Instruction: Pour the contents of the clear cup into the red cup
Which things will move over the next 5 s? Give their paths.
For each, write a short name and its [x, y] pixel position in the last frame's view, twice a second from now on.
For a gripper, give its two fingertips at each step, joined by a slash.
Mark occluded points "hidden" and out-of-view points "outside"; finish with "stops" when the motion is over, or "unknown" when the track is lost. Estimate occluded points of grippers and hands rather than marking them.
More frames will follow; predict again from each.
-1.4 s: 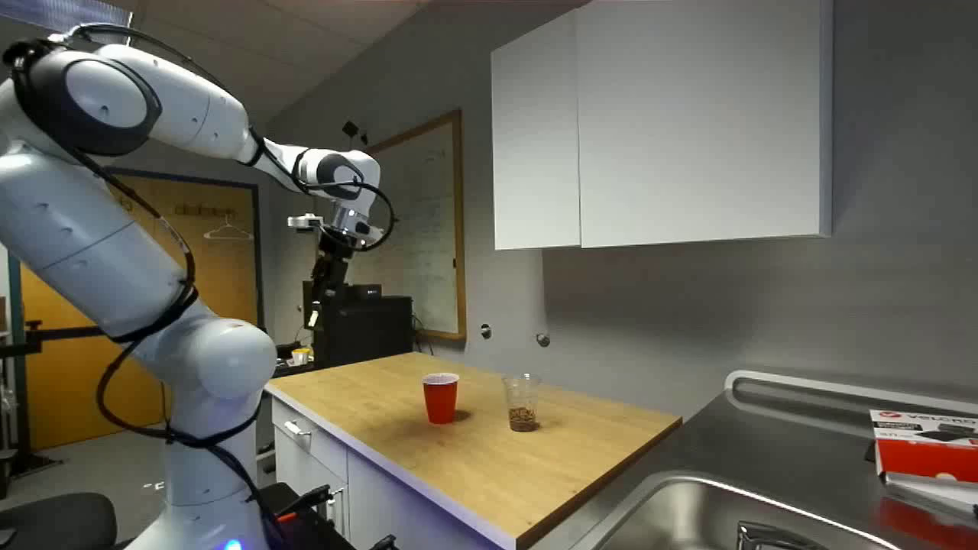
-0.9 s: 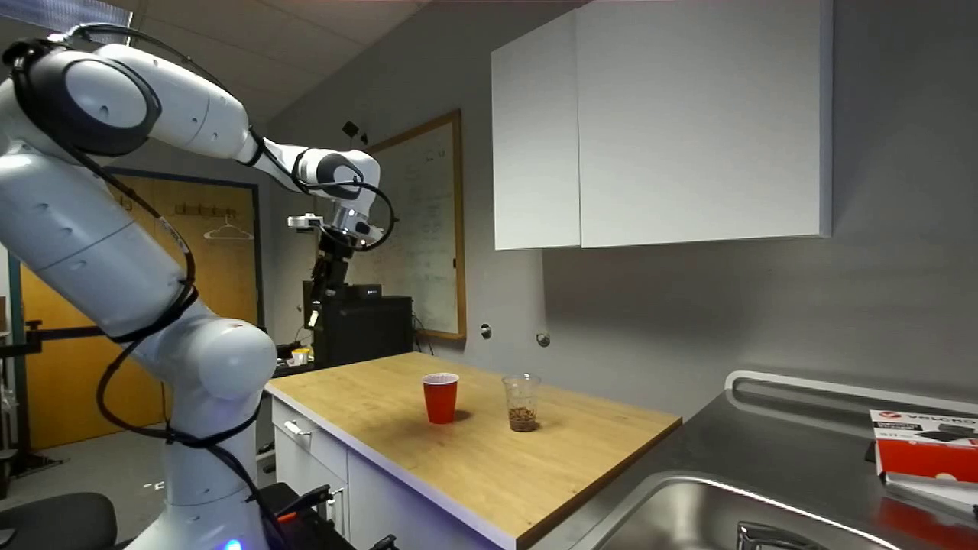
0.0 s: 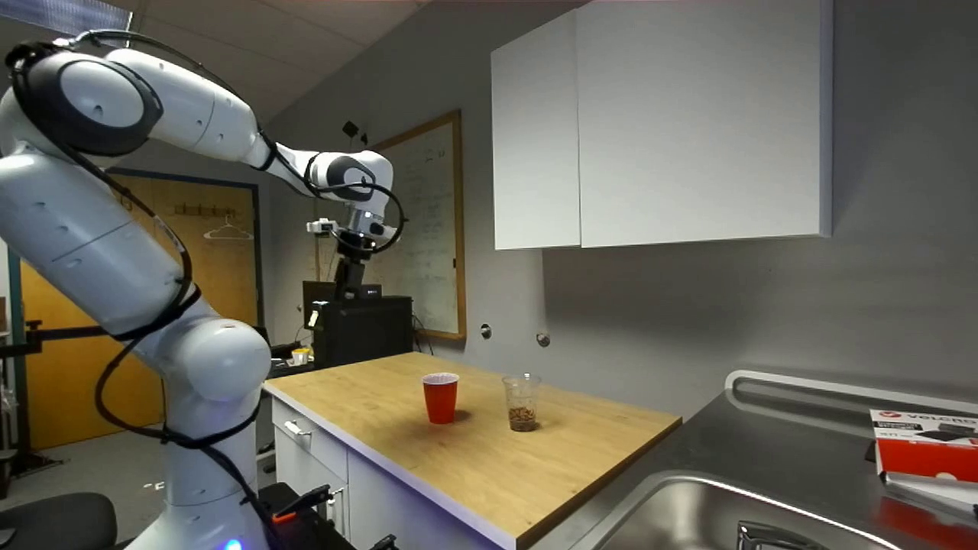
clear plastic cup: [521, 402] [521, 402] [521, 402] [521, 402] [521, 402] [521, 402] [515, 397] [503, 387] [491, 378] [464, 365] [436, 355]
gripper: [345, 308]/[337, 303] [413, 316]/[412, 309] [471, 326]/[475, 316] [502, 346]/[505, 336] [515, 379]/[515, 368] [517, 401]/[516, 389] [518, 403]/[517, 398] [515, 392]/[515, 391] [497, 374]/[497, 373] [462, 355]/[463, 355] [427, 338]/[427, 339]

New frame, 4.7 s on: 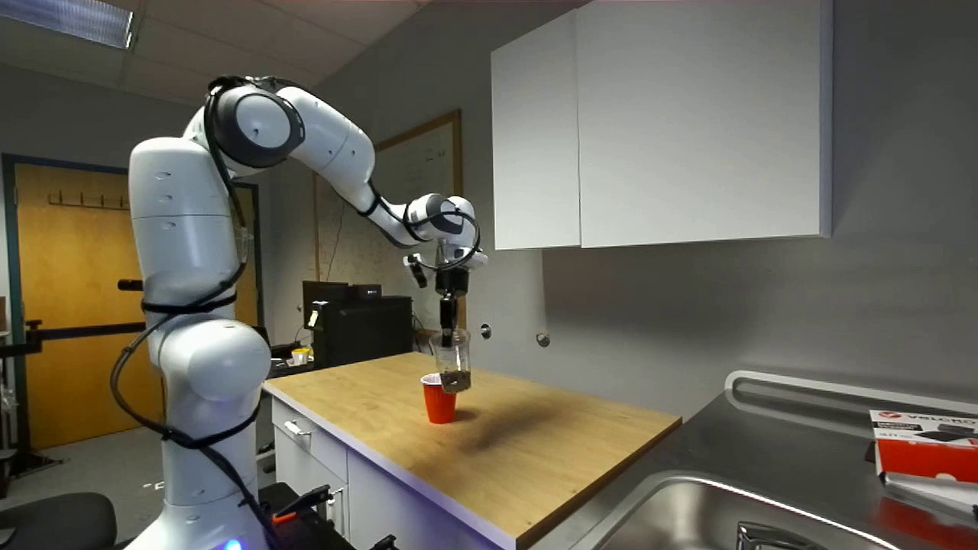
clear plastic cup: [452, 359] [428, 353] [439, 359] [457, 356] [453, 347] [454, 336] [457, 325] [455, 318] [452, 313] stops
gripper: [449, 347]/[449, 347] [421, 340]/[421, 341] [431, 350]/[432, 350] [448, 347]/[449, 348] [443, 341]/[443, 341] [441, 330]/[442, 331] [443, 318]/[444, 319] [441, 312]/[442, 313] stops

